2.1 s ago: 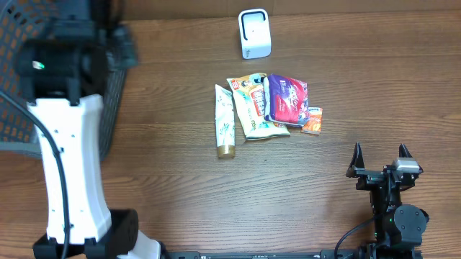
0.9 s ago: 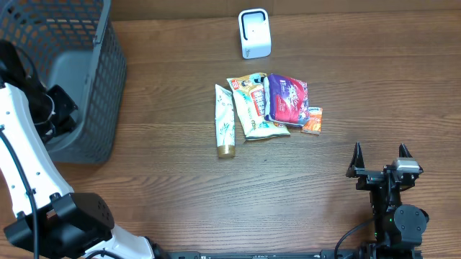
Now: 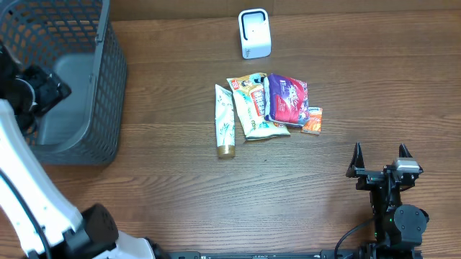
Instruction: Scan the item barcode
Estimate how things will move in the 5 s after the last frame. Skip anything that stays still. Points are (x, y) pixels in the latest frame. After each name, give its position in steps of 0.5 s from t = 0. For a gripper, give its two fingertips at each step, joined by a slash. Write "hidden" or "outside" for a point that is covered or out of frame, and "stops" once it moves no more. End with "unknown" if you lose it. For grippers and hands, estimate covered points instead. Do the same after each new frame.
robot's left gripper: (35, 114)/(67, 87) (47, 106)/(87, 84) (173, 112)/(213, 120) (144, 124)/(190, 120) (137, 110)/(183, 104) (64, 116)/(103, 85) (63, 122)/(98, 87) (75, 119)/(108, 85) (76, 119)/(109, 84) (101, 117)/(134, 86) (183, 134)/(218, 124)
robot's right gripper: (358, 144)/(399, 145) (358, 143)/(399, 145) (357, 144)/(399, 145) (358, 144)/(399, 145) (357, 144)/(399, 145) (357, 144)/(399, 145) (344, 146)/(380, 142) (334, 158)/(364, 136) (321, 113)/(340, 94) (278, 119)/(306, 117) (284, 99)/(315, 102)

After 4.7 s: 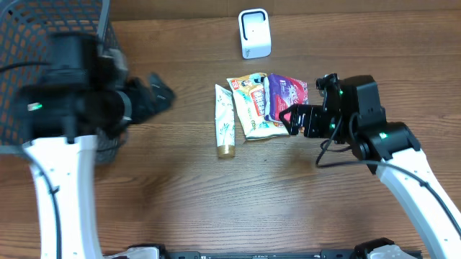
purple and pink packet: (286, 100) (286, 100) (286, 100) (286, 100) (280, 103) (273, 106) (267, 109) (293, 113) (298, 117) stops
white tube with gold cap: (225, 121) (225, 121) (225, 121) (225, 121) (225, 121) (225, 121) (225, 121) (225, 121) (225, 121) (211, 120) (198, 119)
robot's left gripper: (139, 119)/(175, 99) (178, 137)/(212, 125) (175, 142)/(206, 128) (173, 146)/(205, 132) (173, 146)/(205, 132) (173, 146)/(205, 132) (173, 146)/(205, 132) (175, 144)/(207, 131) (223, 115)/(225, 115) (236, 128)/(236, 128) (213, 111)/(213, 111)
robot's right gripper: (281, 114)/(311, 117) (285, 97)/(313, 99) (259, 106)/(288, 98) (263, 108)/(284, 101) (276, 106)/(277, 106) (243, 98)/(243, 98) (272, 101)/(272, 101) (310, 90)/(328, 98) (283, 92)/(294, 94) (284, 96)/(292, 98) (268, 94)/(276, 95)

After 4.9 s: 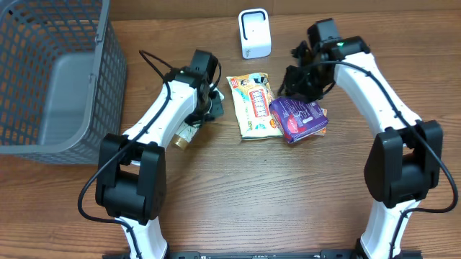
purple and pink packet: (298, 117) (305, 117) (310, 117) (313, 116) (314, 115) (314, 115) (304, 116) (300, 116) stops
yellow snack bag: (256, 106) (256, 106) (250, 107) (240, 110) (236, 112) stops
small orange packet: (317, 122) (325, 123) hidden hidden hidden (336, 124) stops
robot's left gripper: (208, 117)/(208, 117) (213, 108)/(213, 108) (209, 111)/(210, 110) (209, 111)/(211, 111) (192, 107)/(222, 96) (186, 106)/(217, 95) stops
robot's right gripper: (279, 95)/(286, 97) (258, 106)/(266, 107) (274, 105)/(283, 106) (247, 119)/(257, 119) (274, 97)/(308, 102) (321, 87)/(355, 94) (305, 107)/(331, 117) (291, 98)/(319, 112) (296, 89)/(328, 100) (297, 87)/(328, 96) (292, 83)/(321, 94)

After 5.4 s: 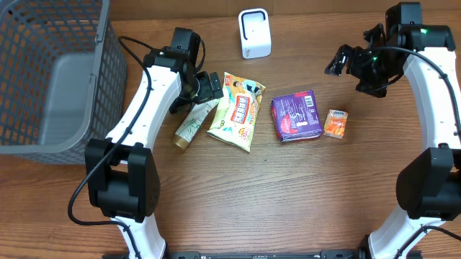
purple and pink packet: (297, 116) (297, 116) (297, 116) (296, 113) (290, 102) (285, 90) (301, 99) (318, 108) (321, 111) (307, 101) (287, 20)
robot's right gripper: (326, 72)/(355, 88) (322, 87)/(352, 99) (269, 122)/(304, 113) (272, 118)/(296, 113) (285, 121)/(287, 120) (277, 78)/(277, 78) (294, 97)/(294, 97) (318, 93)/(346, 106) (324, 104)/(350, 110) (321, 102)/(321, 102) (298, 23)/(298, 23)

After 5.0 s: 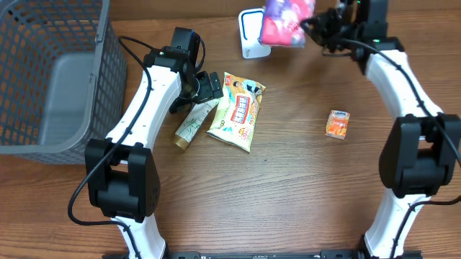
purple and pink packet: (287, 20) (262, 82) (264, 81) (264, 81) (269, 83) (280, 87) (273, 91) (274, 92) (281, 92) (293, 97) (298, 109)
robot's right gripper: (298, 23)/(298, 23) (268, 20)/(268, 20) (272, 54)/(291, 55) (244, 84)/(264, 72) (269, 85)/(269, 85) (303, 78)/(303, 78) (282, 84)/(311, 85) (263, 107)/(283, 99) (274, 83)/(275, 83) (294, 102)/(298, 109) (330, 100)/(348, 111)

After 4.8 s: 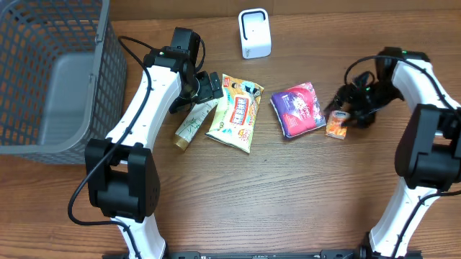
purple and pink packet: (298, 109) (298, 109) (296, 111) (282, 59) (263, 21) (266, 19) (360, 40) (460, 89) (460, 109) hidden hidden
robot's right gripper: (325, 112)/(340, 125) (308, 99)/(331, 105) (299, 105)/(316, 108) (292, 90)/(292, 90) (277, 6)/(277, 6) (271, 19)/(271, 19) (434, 16)/(434, 16) outside outside (455, 59)/outside (420, 60)/(437, 99)

